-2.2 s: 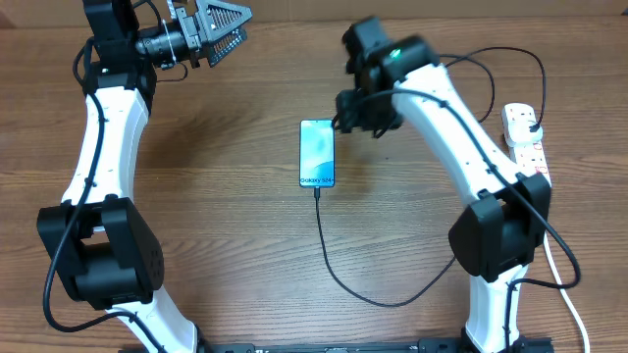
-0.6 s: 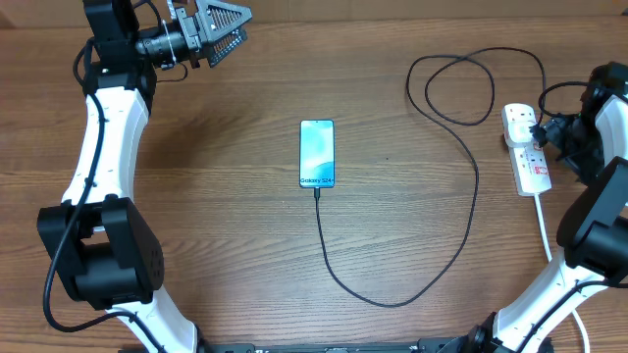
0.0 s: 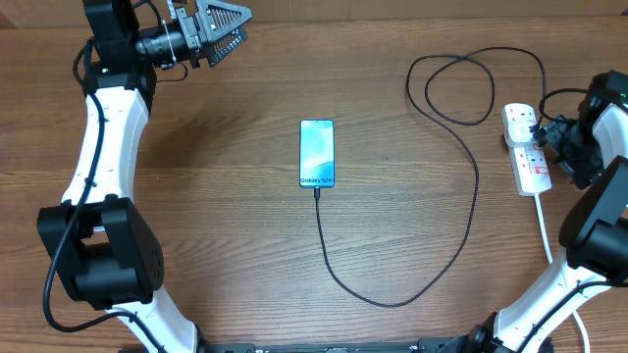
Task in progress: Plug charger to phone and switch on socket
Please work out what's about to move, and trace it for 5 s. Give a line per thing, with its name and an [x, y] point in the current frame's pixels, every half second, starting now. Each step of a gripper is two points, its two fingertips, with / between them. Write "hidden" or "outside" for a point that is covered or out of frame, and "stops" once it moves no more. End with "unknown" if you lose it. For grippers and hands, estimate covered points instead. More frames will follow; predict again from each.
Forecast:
robot's left gripper: [245, 34]/[249, 14] [245, 34]/[249, 14] [245, 34]/[249, 14] [245, 34]/[249, 14] [245, 34]/[249, 14] [245, 34]/[249, 14] [245, 34]/[249, 14] [243, 15]/[253, 7] [243, 31]/[294, 35] [240, 110]/[283, 111] [210, 202]/[243, 188]
robot's right gripper: [543, 147]/[574, 181] [539, 148]/[570, 183] [533, 151]/[564, 185] [532, 159]/[565, 193] [533, 142]/[567, 175] [532, 142]/[566, 175] [535, 136]/[569, 168] [538, 130]/[573, 160] stops

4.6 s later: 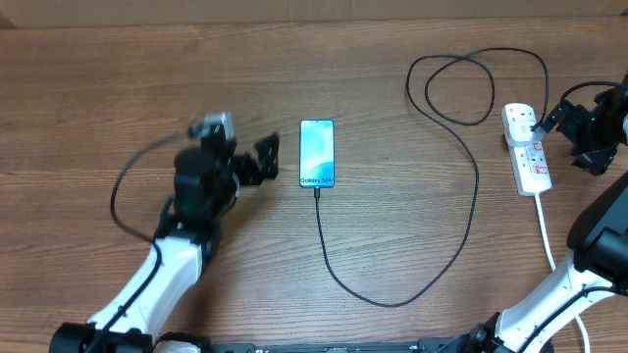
robot's left gripper: [237, 136]/[276, 134] [210, 214]/[242, 200] [197, 211]/[231, 198] [184, 217]/[221, 205] [173, 208]/[219, 203] stops
robot's right gripper: [539, 130]/[574, 160] [539, 130]/[574, 160] [539, 130]/[574, 160] [539, 130]/[574, 160] [539, 130]/[574, 160] [539, 130]/[574, 160] [539, 130]/[574, 160] [566, 95]/[605, 128] [602, 62]/outside [488, 52]/[545, 67] [446, 95]/[496, 102]

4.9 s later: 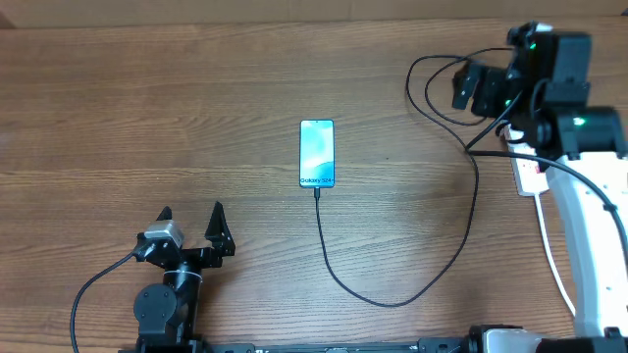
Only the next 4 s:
robot's right gripper: [455, 84]/[507, 92] [425, 165]/[468, 169] [420, 212]/[462, 214] [417, 224]/[457, 225] [421, 220]/[462, 220] [426, 209]/[469, 206] [426, 207]/[474, 194] stops

